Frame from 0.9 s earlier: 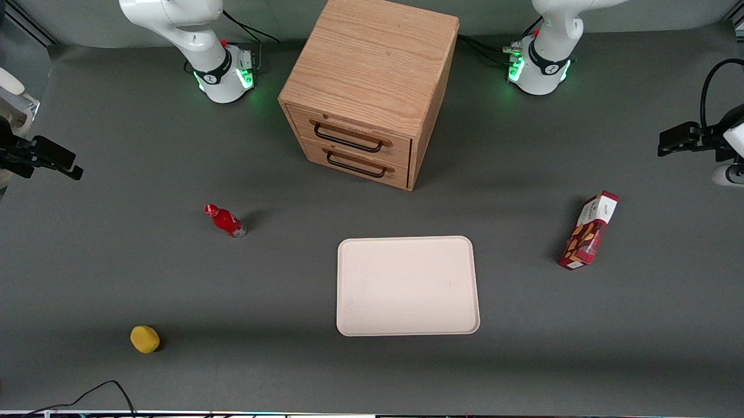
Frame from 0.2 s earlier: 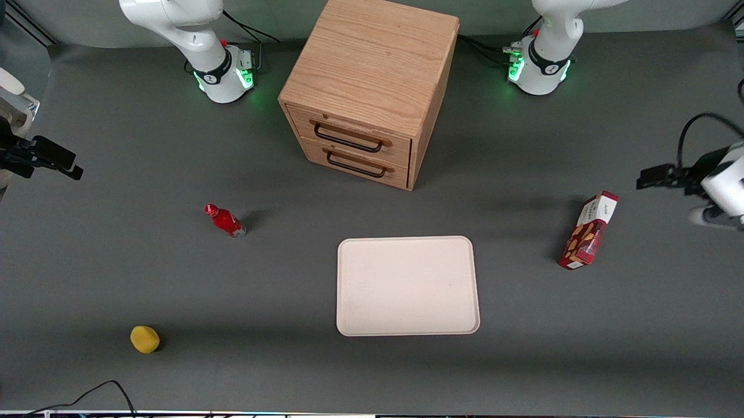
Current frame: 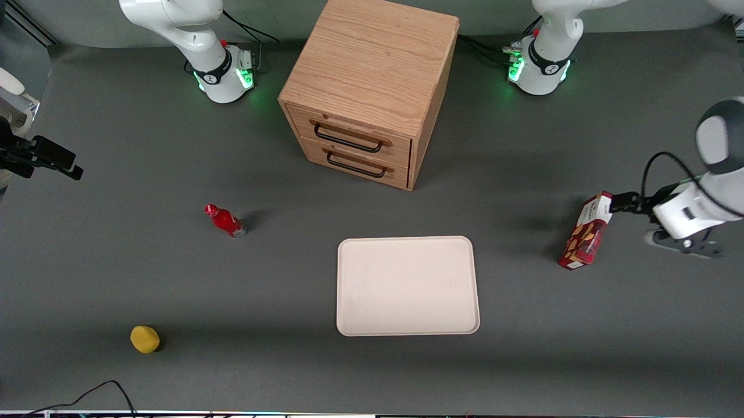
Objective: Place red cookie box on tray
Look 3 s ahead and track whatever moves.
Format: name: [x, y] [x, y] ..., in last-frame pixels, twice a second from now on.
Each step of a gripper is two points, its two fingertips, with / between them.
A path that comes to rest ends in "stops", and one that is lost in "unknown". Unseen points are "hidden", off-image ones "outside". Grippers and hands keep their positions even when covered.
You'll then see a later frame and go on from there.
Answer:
red cookie box: [588, 231] [588, 231] [590, 231] [593, 229] [561, 226] [510, 249] [459, 271]
right gripper: [606, 211]/[607, 202] [587, 229]/[586, 214] [582, 236]/[583, 221] [588, 234]/[588, 223] [556, 233]/[555, 222] [503, 253]/[502, 243] [451, 273]/[448, 264]

